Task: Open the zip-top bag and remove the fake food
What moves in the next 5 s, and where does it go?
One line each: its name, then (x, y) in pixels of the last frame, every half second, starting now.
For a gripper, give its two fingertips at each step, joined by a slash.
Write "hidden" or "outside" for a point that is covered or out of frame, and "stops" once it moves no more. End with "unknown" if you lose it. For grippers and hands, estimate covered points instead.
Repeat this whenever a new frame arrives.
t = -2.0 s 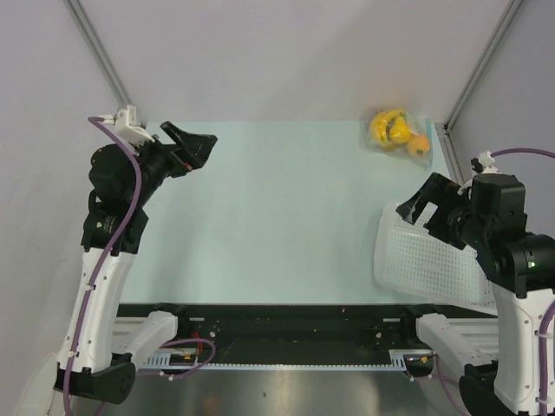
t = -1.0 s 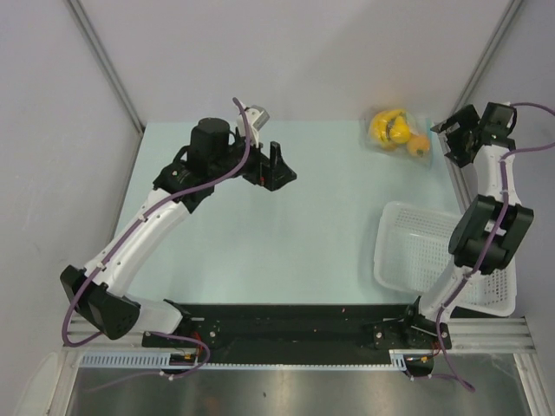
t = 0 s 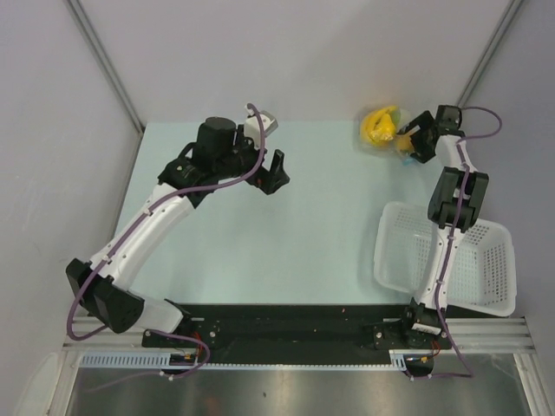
clear zip-top bag: (388, 134) (370, 143) (369, 142) (369, 141) (368, 141) (390, 144) (388, 149) (373, 161) (373, 162) (372, 164) (371, 166)
fake orange: (405, 143) (381, 152) (378, 150) (375, 148) (370, 149) (396, 150) (397, 155) (386, 164) (386, 164) (385, 168) (385, 169)
fake green apple: (393, 120) (383, 132) (382, 132) (380, 131) (378, 134) (388, 135) (382, 139) (361, 154) (361, 155) (360, 159) (359, 162)
fake yellow bananas: (376, 125) (355, 130) (353, 130) (352, 130) (352, 132) (375, 151) (374, 158) (359, 173) (360, 174) (359, 176) (357, 178)
robot's left gripper: (266, 161)/(289, 179) (281, 168)/(302, 181) (283, 176)/(303, 188) (288, 174)/(306, 185) (306, 147)/(323, 156) (339, 100)/(354, 108) (344, 111)/(357, 120) (338, 125)/(346, 136) (349, 126)/(354, 138) (356, 137)/(356, 137) (356, 143)/(356, 143)
robot's right gripper: (397, 135)/(410, 154) (379, 143)/(392, 164) (405, 132)/(415, 152) (405, 133)/(407, 135) (392, 128)/(392, 128) (393, 109)/(393, 109) (387, 118)/(387, 118) (369, 144)/(369, 144) (368, 146)/(368, 146) (365, 152)/(365, 151) (356, 139)/(365, 129)

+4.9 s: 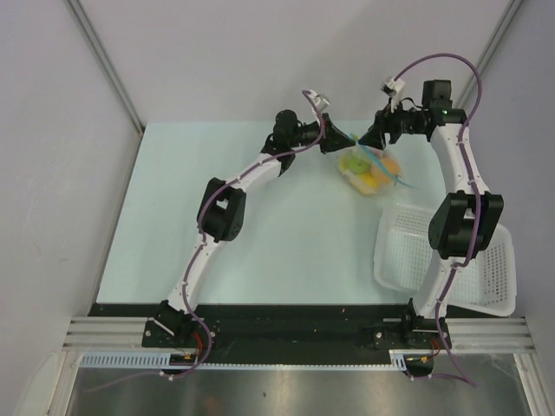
clear zip-top bag: (370, 166) (372, 166) (372, 166) (371, 166) (371, 166) (371, 165) (371, 165) (369, 165) (363, 160) stops
fake orange: (385, 170) (386, 167) (386, 168) (385, 167) (385, 167) (385, 167) (385, 167) (382, 169) (376, 167) (370, 159) (372, 160)
fake green apple: (358, 162) (360, 161) (360, 162) (359, 161) (359, 160) (358, 160) (359, 160) (357, 160) (354, 158) (347, 152) (348, 154)
fake yellow bananas: (357, 179) (358, 177) (357, 178) (357, 177) (356, 177) (356, 177) (356, 177) (355, 177) (352, 175) (347, 171) (348, 172)
robot's left gripper: (355, 143)/(355, 143) (358, 142)/(358, 142) (355, 139)/(355, 139) (353, 136)/(353, 136) (354, 138)/(354, 138) (354, 138)/(354, 138) (353, 138)/(353, 138) (351, 136)/(351, 136) (343, 127)/(343, 127) (336, 123)/(336, 123) (339, 124)/(339, 124)
robot's right gripper: (359, 141)/(368, 131) (356, 137)/(362, 130) (366, 139)/(366, 139) (364, 137)/(372, 130) (352, 135)/(358, 129) (353, 132)/(353, 132) (360, 136)/(360, 136) (371, 149)/(371, 149) (399, 174)/(399, 174) (395, 189)/(409, 186) (379, 152)/(396, 144)

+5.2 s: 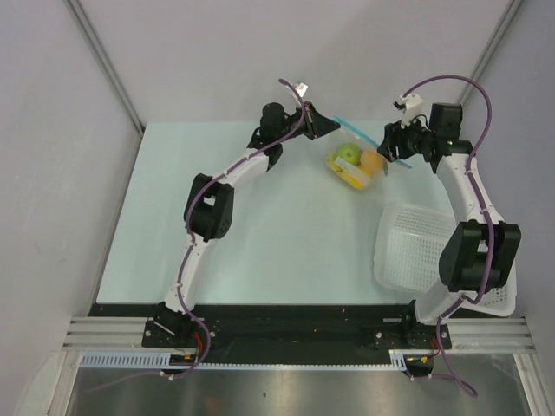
clear zip-top bag: (361, 157) (361, 157) (361, 157) (360, 160) (360, 165) (361, 162) (360, 170) (355, 172) stops
fake orange: (372, 160) (372, 160) (373, 162) (375, 170) (375, 176) (374, 170) (372, 180) (369, 183) stops
fake green apple: (349, 154) (348, 154) (348, 155) (351, 158) (351, 163) (348, 160) (347, 165) (342, 168) stops
fake yellow bananas: (348, 172) (348, 172) (348, 173) (348, 176) (347, 180) (345, 177) (344, 180) stops
robot's left gripper: (339, 125)/(339, 125) (338, 123)/(338, 123) (338, 123)/(338, 123) (339, 123)/(339, 123) (336, 128)/(336, 128) (337, 128)/(337, 128) (344, 138)/(344, 138) (338, 143)/(338, 143) stops
robot's right gripper: (378, 150)/(392, 143) (382, 151)/(389, 147) (386, 151)/(386, 151) (396, 169)/(396, 169) (393, 192)/(408, 188) (374, 154)/(390, 150) (346, 151)/(350, 149) (345, 153)/(351, 151) (359, 155)/(363, 154) (349, 152)/(354, 151) (348, 154)/(352, 154)

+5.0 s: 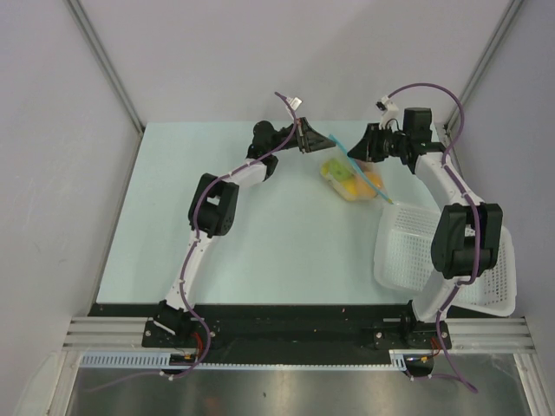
clear zip-top bag: (353, 172) (350, 172) (351, 164) (351, 163) (351, 164) (349, 165) (352, 162) (356, 158) (358, 159) (359, 160) (362, 163)
fake orange: (368, 185) (364, 185) (361, 177) (359, 177) (357, 177) (355, 179) (360, 175) (366, 171) (370, 170) (372, 170) (373, 175)
fake green apple: (341, 169) (339, 168) (345, 158) (345, 157) (344, 157) (342, 159) (347, 157) (352, 154) (351, 155) (353, 155) (357, 157)
robot's left gripper: (335, 143)/(335, 143) (334, 141)/(334, 141) (324, 131)/(334, 124) (330, 148)/(342, 142) (328, 149)/(343, 141) (330, 148)/(336, 145) (331, 151)/(331, 151) (344, 141)/(344, 141) (348, 140)/(348, 140) (349, 139)/(349, 139) (353, 140)/(353, 140)
robot's right gripper: (348, 154)/(351, 154) (344, 164)/(344, 164) (344, 144)/(344, 144) (344, 143)/(344, 143) (344, 144)/(344, 144) (335, 149)/(335, 149) (360, 133)/(360, 133) (366, 134)/(378, 135) (359, 134)/(367, 134) (355, 150)/(360, 150) (359, 162)/(376, 163)

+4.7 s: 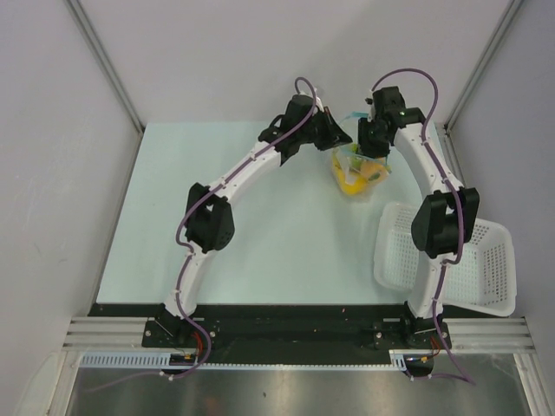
fake orange: (373, 172) (373, 176) (373, 182) (370, 173) (380, 146) (399, 206) (402, 241) (398, 241) stops
robot's left gripper: (350, 139)/(350, 139) (354, 139)/(354, 139) (354, 142)/(354, 142) (354, 145)/(354, 145) (351, 147)/(351, 147) (347, 154)/(347, 154) (347, 154)/(347, 154) (348, 153)/(348, 153) (348, 154)/(348, 154) stops
robot's right gripper: (358, 157)/(367, 158) (360, 164)/(381, 163) (362, 180)/(387, 179) (364, 175)/(374, 174) (371, 134)/(387, 135) (403, 217)/(419, 221) (401, 231)/(416, 237) (392, 232)/(410, 239) (388, 209)/(411, 216) (369, 166)/(380, 169) (352, 164)/(361, 168)

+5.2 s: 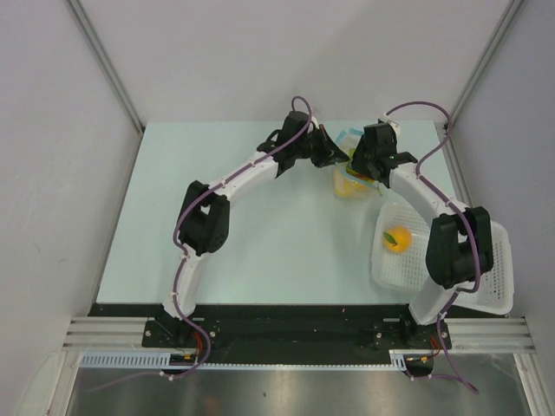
clear zip-top bag: (358, 165) (356, 165) (354, 161) (355, 160) (358, 164) (359, 168) (357, 165) (356, 165) (357, 172) (355, 175) (348, 173)
fake green apple: (357, 160) (356, 158) (355, 154) (356, 152) (356, 158) (357, 158) (355, 156) (355, 155) (363, 155) (365, 147) (363, 144)
robot's left gripper: (348, 159)/(348, 159) (346, 159)/(346, 159) (343, 162)/(343, 162) (344, 158)/(344, 158) (345, 161)/(345, 161) (348, 164)/(348, 164) (348, 164)/(348, 164) (346, 162)/(346, 162) (355, 161)/(355, 161) (359, 156)/(359, 156) (354, 139)/(354, 139)
robot's right gripper: (352, 164)/(363, 169) (348, 161)/(369, 171) (346, 157)/(358, 162) (351, 158)/(354, 159) (348, 153)/(363, 158) (348, 154)/(370, 162) (342, 153)/(362, 160) (342, 152)/(362, 158) (351, 150)/(372, 156) (351, 145)/(373, 152) (343, 133)/(363, 143)

